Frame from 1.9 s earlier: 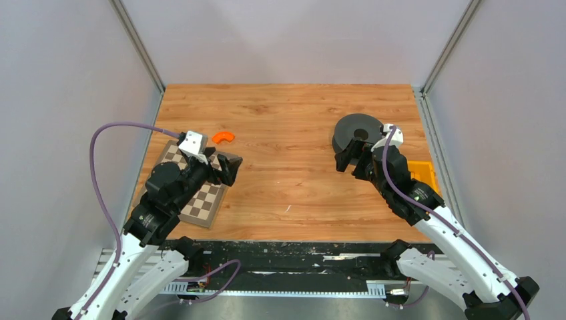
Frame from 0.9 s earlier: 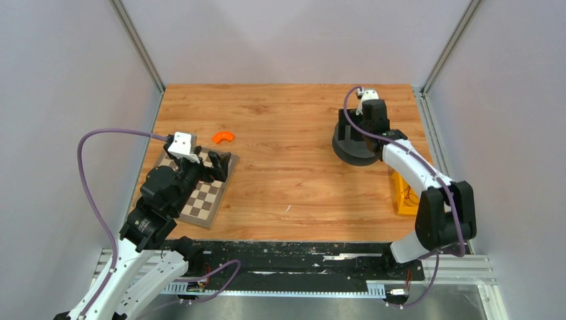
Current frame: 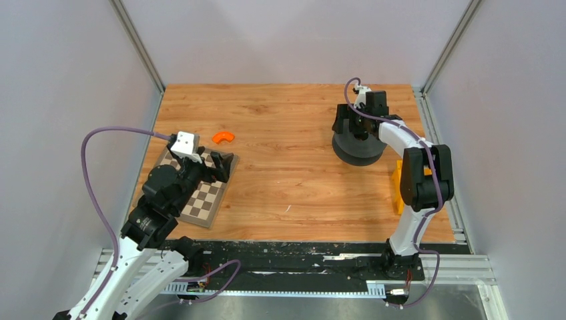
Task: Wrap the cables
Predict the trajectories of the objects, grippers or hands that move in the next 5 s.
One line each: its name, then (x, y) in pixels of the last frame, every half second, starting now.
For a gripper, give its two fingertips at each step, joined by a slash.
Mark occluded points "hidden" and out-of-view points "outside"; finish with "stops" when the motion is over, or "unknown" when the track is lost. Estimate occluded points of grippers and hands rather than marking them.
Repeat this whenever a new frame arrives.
dark grey spool: (358, 143) (358, 143) (331, 158) (305, 176) (302, 179) (301, 179) (284, 162) (259, 166) (256, 166) stops
robot's left gripper: (207, 147)/(233, 153) (209, 148)/(235, 154) (224, 156)/(244, 160) (243, 173)/(257, 171) (267, 175)/(276, 172) (274, 176)/(283, 173) (278, 159)/(278, 159) (263, 159)/(263, 159) (259, 159)/(268, 162) (240, 143)/(259, 147) (225, 168)/(237, 170)
robot's right gripper: (333, 128)/(354, 127) (338, 132)/(360, 132) (318, 146)/(337, 144) (282, 184)/(298, 177) (299, 171)/(315, 159) (305, 174)/(322, 163) (308, 174)/(326, 162) (310, 174)/(328, 162) (311, 177)/(330, 166) (324, 163)/(344, 165) (395, 158)/(410, 175)

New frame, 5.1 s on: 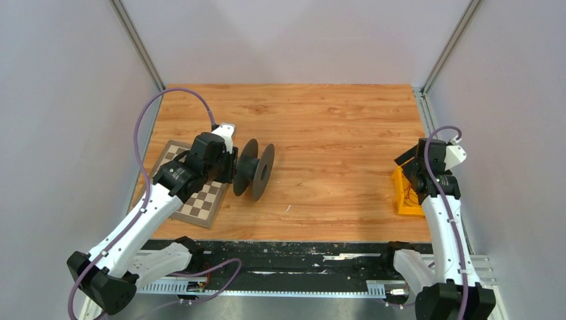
dark grey spool: (254, 169) (253, 172) (254, 172) (256, 172) (256, 173) (256, 173) (256, 174) (256, 175) (256, 176) (256, 178) (267, 182)
thin red cable: (414, 189) (414, 189) (414, 189) (414, 189) (414, 189) (414, 189) (414, 189) (414, 189) (413, 187) (430, 147) (358, 107)
robot's left gripper: (227, 170)/(237, 172) (238, 172)/(238, 172) (240, 172)/(240, 172) (241, 171)/(241, 171) (242, 171)/(242, 171) (240, 172)/(240, 172) (241, 173)/(241, 173) (240, 174)/(240, 174) (241, 175)/(241, 175) (241, 174)/(242, 175) (250, 175)/(250, 175)
robot's right gripper: (403, 161)/(417, 178) (421, 175)/(431, 190) (410, 180)/(422, 194) (406, 175)/(420, 188) (411, 185)/(422, 194) (419, 186)/(420, 186) (420, 184)/(427, 198) (419, 193)/(422, 208) (422, 196)/(422, 197) (458, 119)/(458, 120) (383, 77)/(383, 77)

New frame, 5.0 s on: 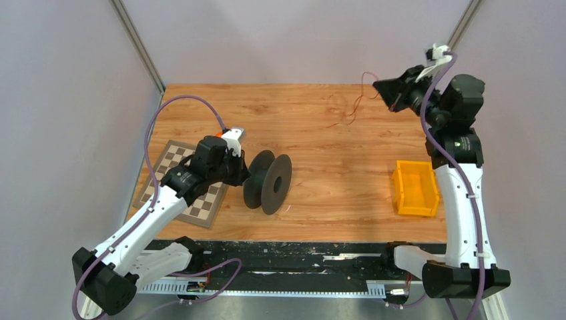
dark grey spool: (268, 182) (272, 182) (259, 177) (237, 179) (248, 180) (252, 180) (260, 179) (268, 179) stops
thin red cable: (353, 104) (329, 164) (315, 170) (315, 171) (315, 172) (313, 172) (318, 168) (318, 161) (313, 162) (309, 161) (296, 155)
robot's left gripper: (250, 175)/(250, 175) (255, 171)/(256, 171) (241, 168)/(241, 168) (225, 171)/(225, 171) (233, 170)/(233, 170) (236, 170)/(236, 170) (243, 168)/(243, 168) (246, 151)/(257, 154) (267, 132)/(275, 146) (284, 140)/(284, 140) (285, 117)/(285, 117)
robot's right gripper: (375, 83)/(376, 82) (346, 136)/(347, 136) (350, 143)/(360, 144) (292, 175)/(303, 167) (293, 175)/(302, 167) (295, 175)/(301, 172) (303, 161)/(304, 160) (302, 122)/(302, 121) (290, 127)/(290, 127) (285, 134)/(286, 131) (288, 138)/(299, 121)

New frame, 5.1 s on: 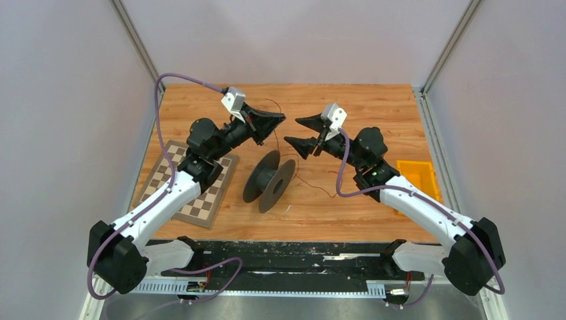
dark grey spool: (269, 181) (266, 184) (262, 189) (258, 195) (253, 200) (249, 206) (256, 197) (265, 185) stops
thin red cable: (293, 154) (295, 155) (293, 157) (296, 159) (303, 161) (304, 165) (305, 163) (306, 164) (305, 173) stops
robot's left gripper: (285, 116)/(285, 116) (286, 113)/(286, 113) (284, 114)/(284, 114) (282, 117)/(283, 118) (240, 148)/(252, 153) (236, 184)/(243, 187) (248, 178)/(248, 178) (257, 163)/(258, 164) (235, 131)/(247, 137) (245, 162)/(255, 170) (246, 168)/(255, 175)
robot's right gripper: (285, 136)/(295, 120) (273, 133)/(281, 119) (278, 133)/(286, 119) (271, 128)/(271, 128) (291, 136)/(292, 136) (295, 149)/(295, 148) (294, 140)/(294, 139) (297, 141)/(297, 141) (285, 148)/(285, 147) (275, 166)/(274, 165) (271, 162)/(270, 162)

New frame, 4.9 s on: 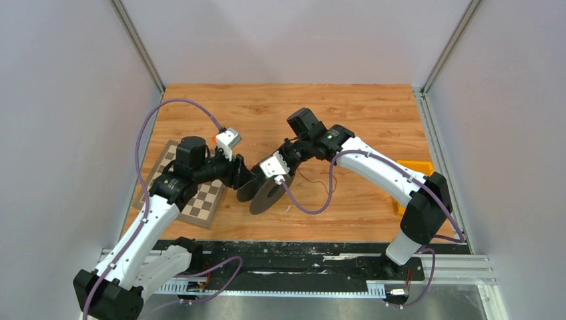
dark grey spool: (266, 184) (266, 184) (266, 184) (263, 184) (256, 184) (248, 183) (245, 187) (248, 183) (250, 177) (249, 170) (241, 150)
thin red cable: (304, 177) (304, 177) (304, 177) (301, 177) (296, 178) (288, 180) (277, 188) (270, 188) (265, 184) (261, 180) (257, 174)
robot's left gripper: (247, 168)/(256, 176) (248, 168)/(257, 175) (251, 168)/(258, 174) (256, 171)/(256, 171) (252, 173)/(252, 173) (234, 169)/(234, 169) (231, 173)/(231, 173) (230, 168)/(230, 168) (228, 165)/(228, 165) (225, 159)/(225, 159) (220, 140)/(220, 140)
robot's right gripper: (271, 162)/(271, 162) (273, 166)/(272, 165) (272, 166)/(272, 165) (271, 168)/(271, 167) (277, 165)/(275, 160) (289, 161)/(292, 149) (289, 183)/(293, 171) (278, 183)/(281, 171) (265, 185)/(268, 172) (260, 185)/(260, 184) (270, 200)/(271, 198)

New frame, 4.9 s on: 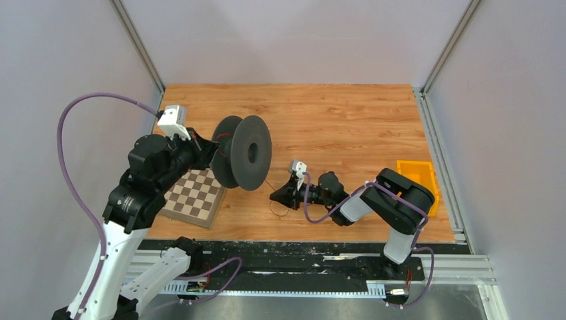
dark grey spool: (241, 152) (241, 143) (235, 140) (229, 142) (240, 170) (245, 184) (247, 182) (248, 182) (246, 179) (236, 167) (237, 151)
thin red cable: (257, 175) (256, 170) (251, 171) (246, 176) (258, 184) (275, 177) (281, 176) (282, 179) (281, 176) (279, 172) (267, 170)
robot's left gripper: (219, 143)/(219, 143) (219, 135)/(219, 135) (212, 128)/(212, 128) (211, 133)/(211, 133) (228, 160)/(228, 160) (233, 170)/(233, 170) (232, 167)/(232, 167) (232, 166)/(232, 166) (229, 163)/(229, 163) (219, 158)/(219, 158) (213, 141)/(213, 141)
robot's right gripper: (269, 196)/(270, 195) (275, 207)/(276, 205) (271, 222)/(272, 221) (257, 225)/(257, 224) (242, 179)/(243, 178) (260, 149)/(260, 148) (284, 165)/(284, 165) (290, 180)/(291, 178) (295, 184)/(297, 182) (299, 185)/(300, 185) (299, 187)/(299, 186)

